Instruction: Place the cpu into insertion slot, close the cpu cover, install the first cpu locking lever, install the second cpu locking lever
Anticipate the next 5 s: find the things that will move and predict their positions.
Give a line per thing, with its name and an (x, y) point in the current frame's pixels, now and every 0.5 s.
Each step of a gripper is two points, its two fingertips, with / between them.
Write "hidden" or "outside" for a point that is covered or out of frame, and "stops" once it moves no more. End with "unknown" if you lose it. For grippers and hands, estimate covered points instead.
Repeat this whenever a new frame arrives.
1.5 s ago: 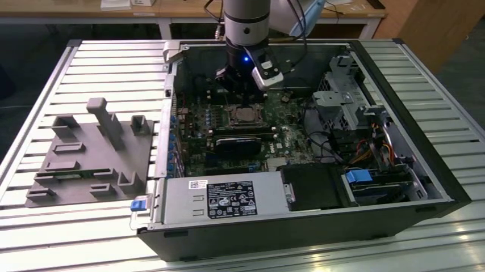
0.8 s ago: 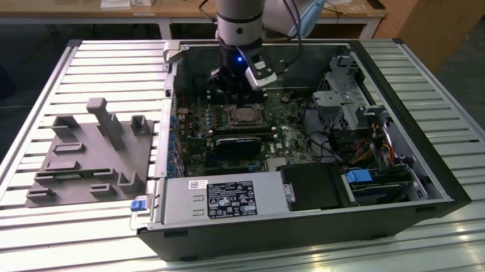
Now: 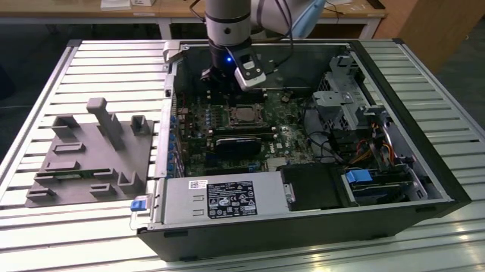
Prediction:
gripper: (234, 108)/(234, 108) (229, 108)/(229, 108) (224, 108)/(224, 108) (222, 105)/(222, 105) (220, 101)/(220, 101) (219, 97)/(219, 97) stops

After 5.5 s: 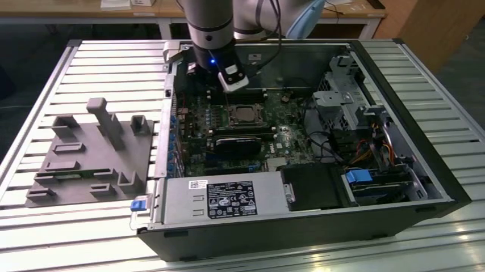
metal CPU locking lever: (227, 98) (227, 98) (227, 98) (228, 98) (230, 98) (233, 98) (236, 99) (240, 99) stops
gripper: (222, 97)/(222, 97) (223, 97)/(222, 97) (224, 97)/(223, 97) (225, 97)/(225, 97) (226, 97)/(226, 97) (228, 96)/(227, 96) (229, 96)/(229, 96) (232, 96)/(232, 96) (236, 96)/(236, 96) (240, 96)/(240, 96) (241, 97)/(241, 97)

